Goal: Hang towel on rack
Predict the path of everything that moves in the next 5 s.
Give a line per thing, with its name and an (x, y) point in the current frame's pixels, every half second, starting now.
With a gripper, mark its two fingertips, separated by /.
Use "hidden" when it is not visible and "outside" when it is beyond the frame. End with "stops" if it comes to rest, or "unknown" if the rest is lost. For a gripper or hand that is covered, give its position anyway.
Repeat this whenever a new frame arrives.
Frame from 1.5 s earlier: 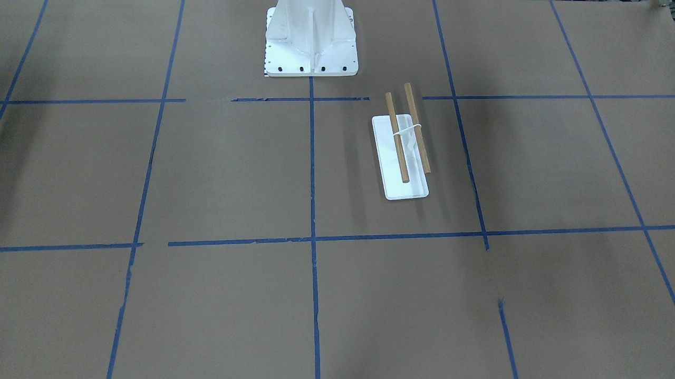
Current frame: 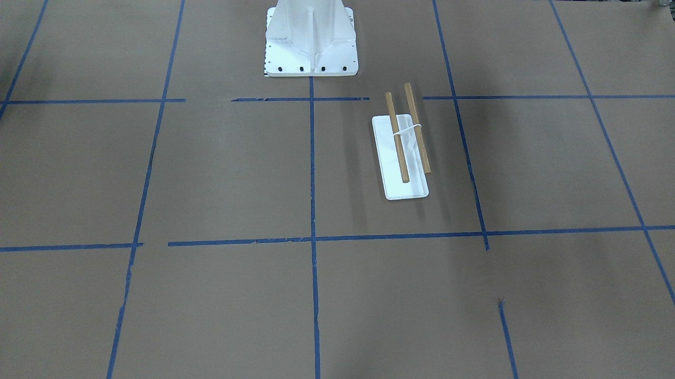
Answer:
purple towel: hidden hidden hidden hidden hidden hidden hidden (48, 193) (143, 173) (239, 154) (291, 142)
robot's left gripper: outside outside outside outside outside outside outside outside/(638, 167) (557, 188)/(521, 174) (430, 174)/(394, 158) (365, 149)/(329, 131)
robot's right gripper: outside outside outside outside outside outside outside (37, 212)/(36, 213) (164, 182)/(162, 183) (264, 136)/(262, 137) (287, 122)/(286, 123)

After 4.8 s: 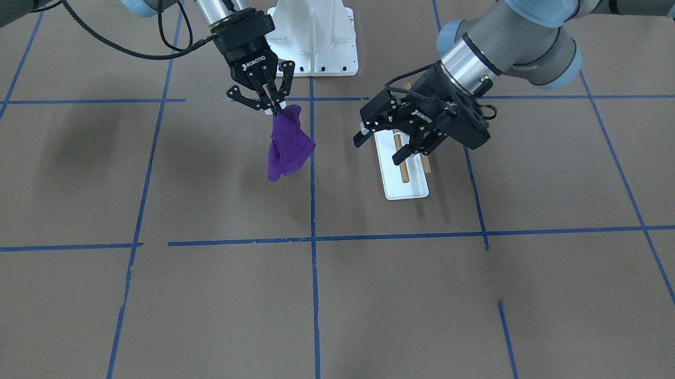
purple towel: (289, 143) (293, 140) (297, 133) (297, 129) (295, 129) (293, 128) (291, 126) (295, 134) (298, 142) (305, 146) (323, 140)
robot's left gripper: (391, 161)/(355, 143) (350, 144)/(313, 127) (330, 146)/(292, 132) (325, 149)/(287, 138) (321, 147)/(285, 136) (307, 141)/(289, 136) (298, 135)/(297, 135) (298, 134)/(297, 134) (297, 131)/(297, 130) (296, 116)/(296, 116) (314, 99)/(313, 99)
robot's right gripper: (284, 124)/(283, 125) (291, 118)/(289, 119) (296, 108)/(295, 108) (298, 102)/(296, 103) (297, 102)/(295, 103) (296, 102)/(294, 103) (294, 101)/(293, 102) (300, 94)/(283, 103) (290, 74)/(249, 95) (200, 65)/(151, 82) (88, 81)/(28, 87)

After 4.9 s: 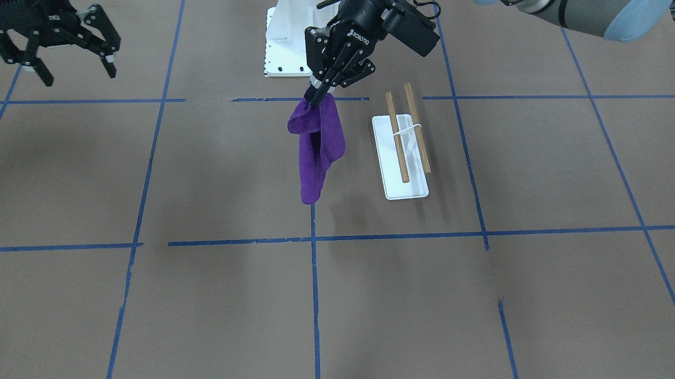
purple towel: (317, 142) (346, 132) (374, 121) (397, 115) (406, 120) (415, 125) (419, 129) (414, 131) (408, 132) stops
robot's left gripper: (311, 103)/(310, 103) (331, 81)/(330, 81) (378, 76)/(377, 76) (439, 88)/(438, 88) (471, 113)/(470, 113) (484, 131)/(483, 131) (491, 140)/(490, 141) (505, 130)/(480, 149) (536, 131)/(496, 150) (565, 145)/(518, 154) (632, 166)/(580, 167)
robot's right gripper: (112, 76)/(54, 84) (3, 98)/outside outside outside outside outside outside outside outside outside outside

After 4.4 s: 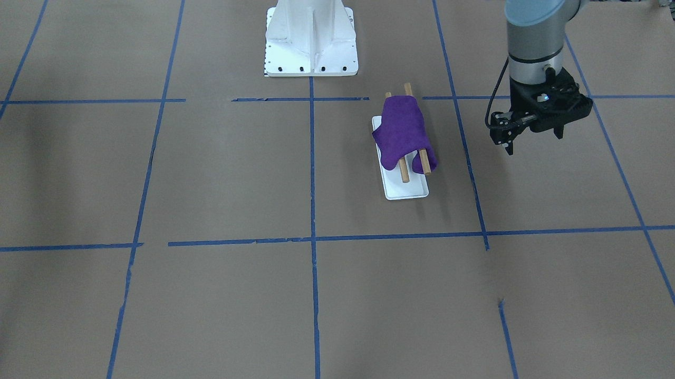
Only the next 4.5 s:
robot's left gripper: (560, 140)/(514, 152) (604, 160)/(554, 162) outside/(649, 169) outside outside outside outside stops

